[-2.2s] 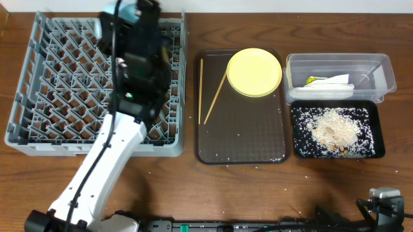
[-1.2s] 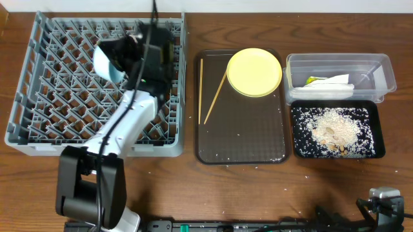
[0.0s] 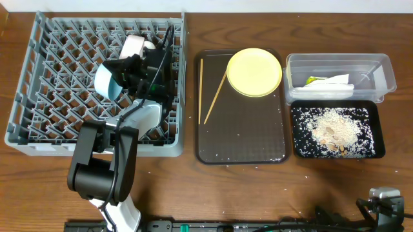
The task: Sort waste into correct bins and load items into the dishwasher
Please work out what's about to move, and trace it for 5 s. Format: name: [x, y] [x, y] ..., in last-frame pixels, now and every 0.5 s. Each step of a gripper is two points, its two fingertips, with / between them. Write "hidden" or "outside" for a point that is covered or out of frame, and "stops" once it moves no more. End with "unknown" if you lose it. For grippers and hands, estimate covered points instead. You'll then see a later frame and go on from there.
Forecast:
light blue bowl: [108, 81] [108, 81] [115, 84] [122, 87] [128, 89] [133, 89] stops
robot's left gripper: [104, 64]/[105, 65] [105, 65]/[105, 66] [110, 64]/[111, 69] [119, 60]/[122, 77] [131, 55]/[138, 76] [146, 54]/[157, 70] [140, 38]/[164, 36] [176, 15]/[211, 16] [210, 40]/[241, 52] [211, 39]/[242, 55] [229, 52]/[255, 69]

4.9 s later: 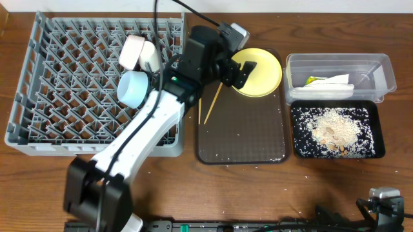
yellow plate: [254, 72] [254, 72] [254, 72] [254, 72] [254, 72] [254, 72] [254, 72] [254, 82] [249, 90] [246, 93] [245, 93]
robot's left gripper: [227, 47]/[254, 64] [229, 62]/[253, 76] [225, 59]/[250, 69] [219, 68]/[244, 77] [222, 76]/[246, 84] [227, 81]/[248, 88] [229, 82]/[248, 88] [225, 83]/[230, 84] [220, 85]/[221, 85] [218, 83]/[219, 83] [217, 75]/[219, 75]

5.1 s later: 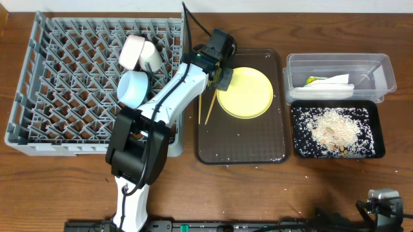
yellow plate: [245, 93] [245, 93] [245, 93] [245, 93] [245, 93] [245, 93] [250, 93] [254, 89] [247, 76] [230, 58] [174, 23]
wooden chopstick: [216, 93] [216, 93] [216, 93] [216, 93] [216, 93] [216, 93] [216, 93] [214, 92] [210, 92] stops
robot's left gripper: [211, 78]/[221, 81] [205, 91]/[225, 95] [209, 99]/[228, 98] [212, 103]/[229, 99] [214, 106]/[232, 101] [217, 106]/[234, 99] [228, 108]/[232, 106] [231, 106]/[232, 106] [213, 93]/[214, 92] [208, 67]/[209, 66] [119, 25]/[121, 25]

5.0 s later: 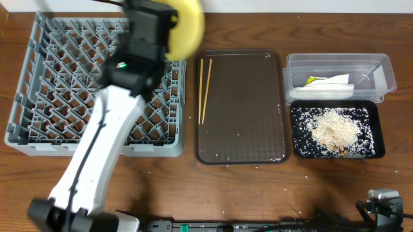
yellow plate: [174, 23] hidden [81, 35] [85, 31] [80, 39] [72, 59] [61, 70] stops
robot's left gripper: [128, 28]/[130, 28] outside [78, 15]/[79, 16] [89, 4]/[89, 5] [63, 18]/[63, 19] [65, 35]/[66, 36] [61, 35]/[61, 36] [37, 65]/[64, 76] [20, 84]/[50, 68] [32, 92]/[49, 70] [28, 101]/[37, 76]

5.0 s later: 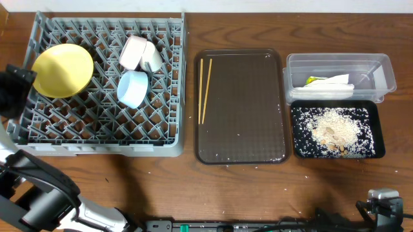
yellow plate: [63, 71] [63, 71] [63, 70] [63, 70] [63, 70] [63, 68] [64, 66] [60, 58] [50, 39] [81, 40] [90, 48]
robot's left gripper: [29, 103]/[37, 78] [42, 108]/[46, 84] [47, 96]/[51, 73] [49, 98]/[52, 75] [51, 96]/[55, 73] [53, 93]/[57, 75] [54, 87]/[55, 84] [51, 80]/[51, 78] [18, 55]/[20, 54] [53, 42]/[56, 42] [76, 45]/[79, 46]

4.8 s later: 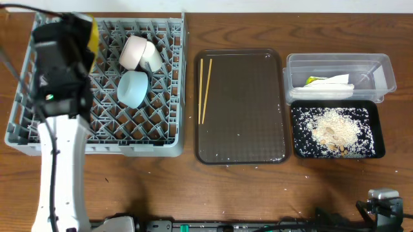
yellow plate: [88, 44] [92, 53] [94, 52] hidden [96, 55] hidden [94, 65] stops
robot's left gripper: [62, 46]/[65, 46] [81, 40]/[84, 41] [85, 39]/[87, 39] [89, 41]/[91, 42] [85, 42]/[87, 43] [89, 43]/[96, 46] [86, 42]/[106, 49] [73, 47]/[104, 51] [131, 58]/[158, 70] [177, 68]/[198, 80] [189, 70]/[207, 80]

